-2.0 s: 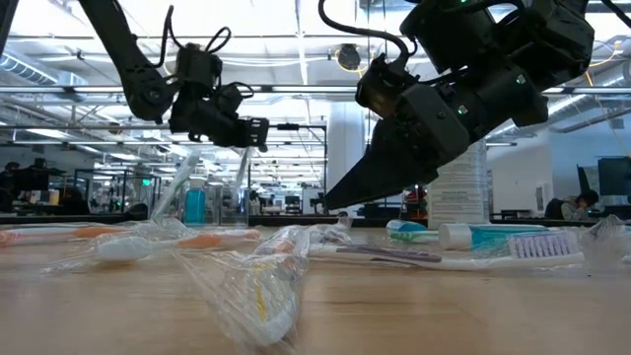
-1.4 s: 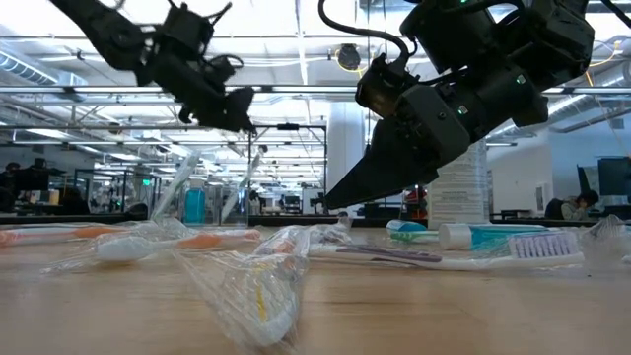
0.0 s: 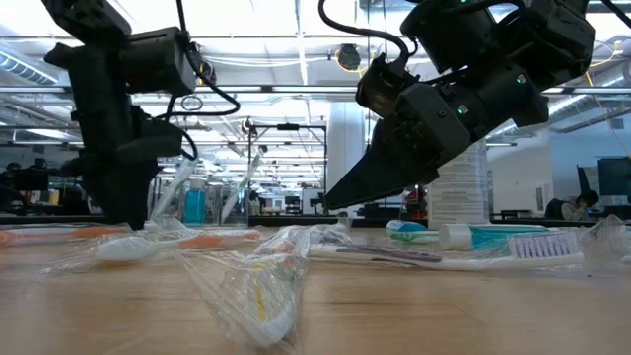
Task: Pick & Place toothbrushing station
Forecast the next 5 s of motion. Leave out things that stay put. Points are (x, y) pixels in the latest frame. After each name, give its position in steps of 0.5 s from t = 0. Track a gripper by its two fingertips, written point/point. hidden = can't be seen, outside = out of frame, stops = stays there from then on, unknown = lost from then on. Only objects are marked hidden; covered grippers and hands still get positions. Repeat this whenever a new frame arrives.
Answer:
wrapped orange toothbrush: (73, 234) (121, 199) (169, 164) (200, 110) (172, 149) (168, 164) (170, 173) (172, 182) stops
robot's left gripper: (125, 230)/(138, 231) (131, 235)/(135, 236) (210, 150)/(211, 150) (218, 86)/(221, 86) (183, 122)/(186, 122) (179, 146)/(181, 145) (167, 164)/(178, 163) (173, 165)/(189, 163) (190, 121)/(204, 115) (216, 78)/(224, 65) (219, 71)/(224, 56)
robot's right gripper: (338, 197)/(339, 201) (338, 197)/(339, 201) (338, 197)/(339, 201) (340, 200)/(341, 204) (340, 200)/(341, 204) (340, 200)/(341, 204) (340, 200)/(341, 204) (340, 200)/(341, 204) (336, 185)/(336, 191) (422, 129)/(414, 141) (400, 164)/(408, 167)

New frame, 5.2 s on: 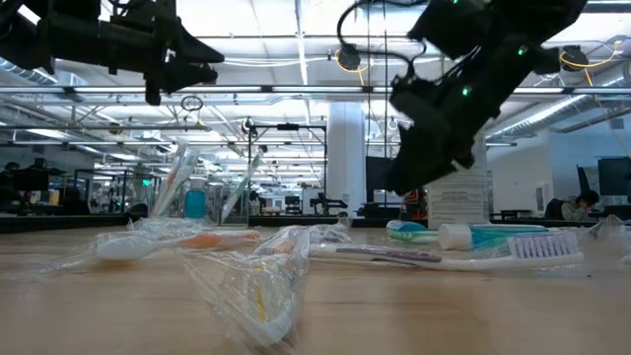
small teal mouthwash bottle: (407, 230) (407, 230) (410, 230) (414, 230) (415, 230) (378, 203) (338, 126) (362, 117) (388, 102) (388, 91) (394, 85)
robot's left gripper: (218, 73)/(224, 57) (218, 77)/(224, 62) (217, 77)/(224, 62) (217, 77)/(224, 62) (217, 77)/(224, 62) (217, 77)/(224, 62) (241, 87)/(244, 68) (309, 100)/(313, 89) (317, 66)/(317, 73) (339, 50)/(337, 55) (355, 64)/(351, 74)
robot's right gripper: (396, 186)/(406, 189) (395, 205)/(408, 207) (395, 204)/(409, 208) (395, 227)/(410, 229) (394, 229)/(404, 230) (348, 195)/(355, 199) (308, 98)/(310, 104) (329, 100)/(331, 107) (344, 73)/(342, 85) (342, 63)/(339, 76) (345, 56)/(341, 70)

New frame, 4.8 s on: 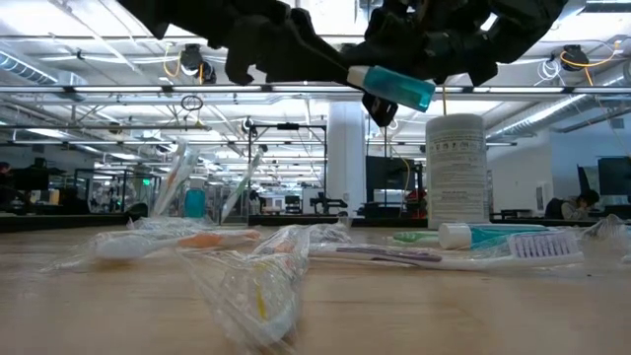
small teal mouthwash bottle: (392, 87) (392, 81) (387, 74) (387, 66) (387, 58) (402, 13) (400, 2) (397, 6) (389, 24) (383, 41) (377, 41)
robot's left gripper: (350, 70)/(346, 78) (358, 60)/(355, 69) (361, 54)/(356, 64) (350, 30)/(349, 40) (316, 32)/(321, 15) (365, 17)/(366, 1) (377, 15)/outside (376, 24)/(377, 9) (359, 53)/(366, 40) (362, 40)/(374, 12) (365, 35)/(374, 10)
robot's right gripper: (344, 58)/(340, 72) (343, 53)/(339, 66) (339, 41)/(335, 55) (339, 47)/(335, 60) (340, 41)/(335, 54) outside outside outside outside (344, 3)/(339, 12) outside/(336, 7)

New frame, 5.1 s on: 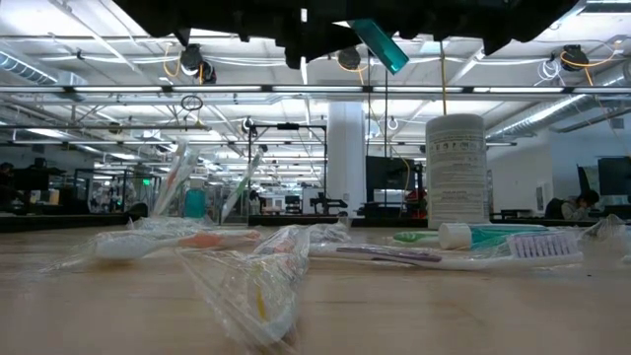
small teal mouthwash bottle: (376, 41) (373, 40) (374, 44) (359, 78) (294, 116) (228, 155) (221, 163) (215, 171) (216, 190) (214, 194) (210, 201)
robot's left gripper: (365, 34)/(374, 9) (366, 36)/(373, 14) (367, 36)/(371, 21) (356, 73)/(363, 62) (273, 103)/(283, 101) (227, 148)/(240, 151) (221, 157)/(231, 160) (216, 164)/(224, 167) (219, 184)/(226, 187) (215, 185)/(223, 188) (213, 183)/(223, 188)
robot's right gripper: outside/(335, 7) outside/(334, 7) outside/(333, 11) (342, 29)/(338, 42) (374, 73)/(378, 77) (374, 74)/(379, 80) (377, 78)/(381, 85) (376, 74)/(379, 82) stops

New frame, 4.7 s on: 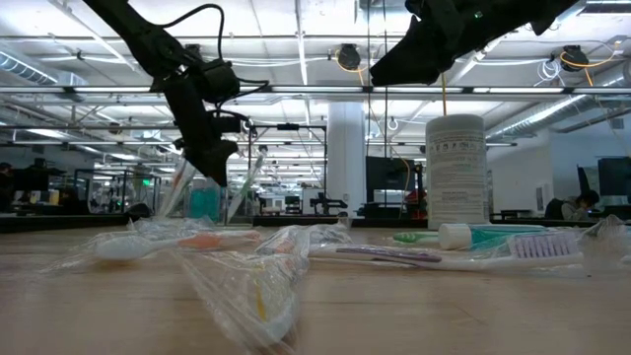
wrapped blue-grey toothbrush: (187, 231) (187, 231) (187, 231) (187, 231) (187, 231) (188, 231) (194, 231) (223, 192) (245, 150) (253, 137) (246, 163)
wrapped orange and white toothbrush: (177, 243) (177, 243) (177, 243) (177, 243) (177, 243) (181, 243) (197, 246) (249, 255) (268, 258) stops
wrapped purple toothbrush: (446, 254) (446, 254) (446, 254) (446, 254) (446, 254) (446, 254) (446, 254) (460, 256) (466, 257) stops
robot's left gripper: (211, 185)/(220, 190) (212, 181)/(221, 185) (234, 132)/(243, 125) (260, 122)/(268, 106) (233, 182)/(224, 178) (189, 219)/(152, 227) (218, 246)/(186, 256) (234, 201)/(230, 202) (274, 87)/(275, 87) (258, 136)/(259, 136) (250, 145)/(254, 145)

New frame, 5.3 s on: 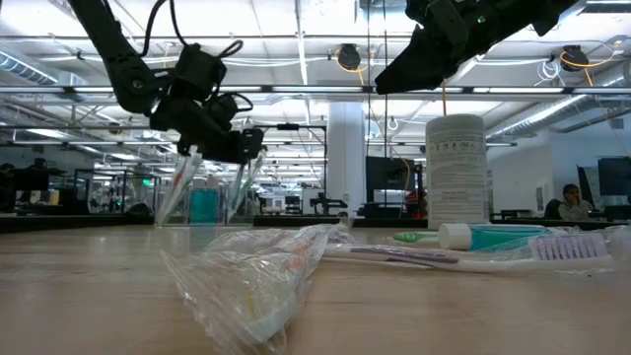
wrapped orange and white toothbrush: (268, 258) (268, 258) (268, 258) (268, 258) (268, 258) (268, 258) (274, 264) (250, 205) (226, 146) (200, 111) (178, 149)
wrapped purple toothbrush: (466, 257) (466, 257) (466, 257) (466, 257) (466, 257) (466, 257) (480, 259) stops
robot's left gripper: (241, 160)/(248, 160) (229, 179)/(239, 181) (236, 137)/(245, 137) (274, 119)/(275, 108) (288, 117)/(273, 117) (297, 221)/(242, 245) (246, 267)/(224, 274) (212, 175)/(210, 175) (232, 48)/(231, 48) (212, 84)/(212, 84) (192, 141)/(192, 141)

